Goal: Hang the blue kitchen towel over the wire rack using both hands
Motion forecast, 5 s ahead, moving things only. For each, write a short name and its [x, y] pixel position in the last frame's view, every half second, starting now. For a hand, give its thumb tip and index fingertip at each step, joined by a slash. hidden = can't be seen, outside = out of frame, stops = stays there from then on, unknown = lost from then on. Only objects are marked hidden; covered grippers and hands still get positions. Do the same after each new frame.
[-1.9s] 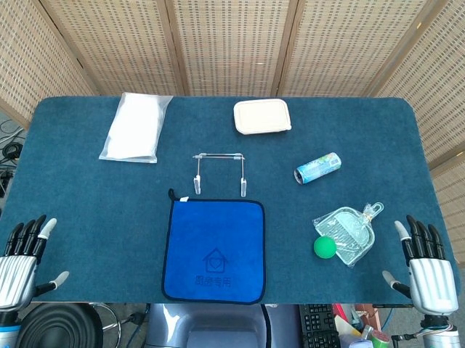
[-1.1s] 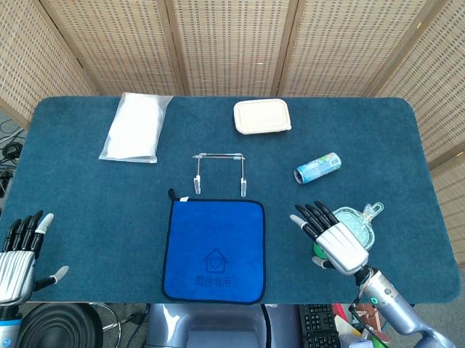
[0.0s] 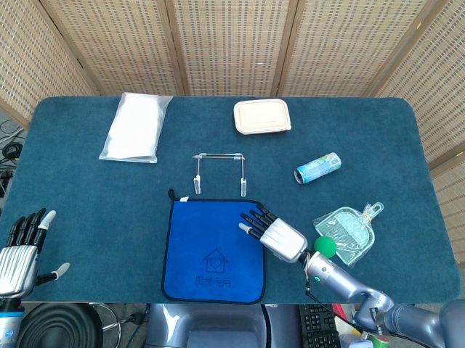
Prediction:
left robot hand: [68, 264]/[54, 212] [68, 264]/[53, 212] [66, 264]/[51, 211] [67, 264]/[52, 211] [68, 264]/[53, 211] [71, 261]/[60, 209] [89, 254]/[93, 212] [125, 243]/[142, 224] [158, 238]/[168, 233] [174, 241]/[182, 236] [184, 241]/[192, 237]
right robot hand: [272, 250]/[240, 225] [270, 249]/[242, 224] [266, 247]/[239, 226] [260, 245]/[233, 224] [251, 242]/[230, 226] [244, 240]/[234, 234] [243, 238]/[238, 236] [244, 237]/[241, 234] stops

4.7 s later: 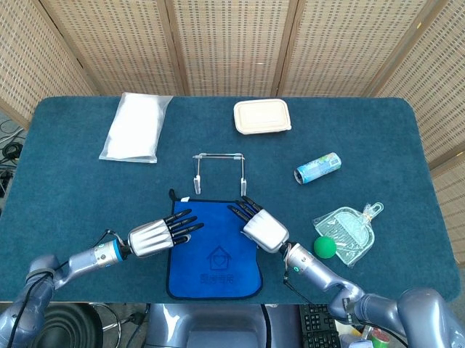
blue kitchen towel: [215, 249] [217, 249] [217, 249] [217, 249] [217, 249] [218, 249] [219, 249] [220, 247] [222, 242] [224, 228] [231, 210]
left robot hand: [180, 241]/[188, 237] [186, 241]/[195, 237] [190, 240]/[199, 236] [190, 240]/[201, 235] [192, 240]/[203, 234] [194, 240]/[201, 236] [195, 240]/[199, 238] [194, 239]/[197, 237] [191, 233]/[195, 232] [187, 219]/[191, 217] [188, 206]/[193, 202]
right robot hand: [246, 234]/[241, 232] [247, 233]/[243, 231] [247, 233]/[243, 231] [247, 233]/[243, 231] [247, 234]/[244, 231] [248, 234]/[244, 231] [248, 234]/[244, 231] [249, 233]/[245, 230] [249, 229]/[245, 225] [255, 218]/[250, 213] [264, 204]/[258, 196]

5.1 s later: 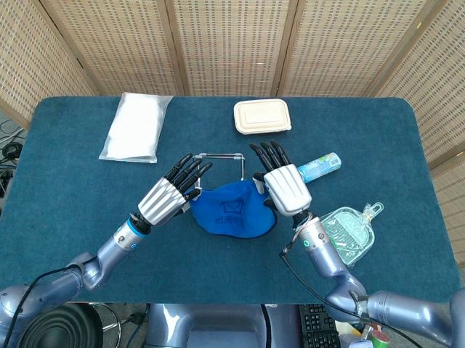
blue kitchen towel: [232, 207] [233, 191] [232, 172] [231, 157] [231, 155] [229, 163] [226, 165] [222, 166] [219, 167] stops
left robot hand: [189, 204]/[194, 199] [198, 188]/[203, 182] [202, 166]/[209, 159] [196, 153]/[202, 145] [188, 150]/[193, 142] [181, 155]/[184, 146] [178, 158]/[181, 149] [173, 158]/[175, 150] [171, 159]/[173, 151] [171, 159]/[177, 137] [158, 166]/[164, 120]
right robot hand: [266, 201]/[260, 192] [260, 186]/[256, 177] [257, 164]/[254, 154] [261, 149]/[258, 139] [268, 147]/[266, 138] [274, 155]/[273, 147] [273, 159]/[271, 151] [268, 162]/[267, 153] [264, 163]/[262, 155] [264, 165]/[261, 140] [282, 174]/[280, 124]

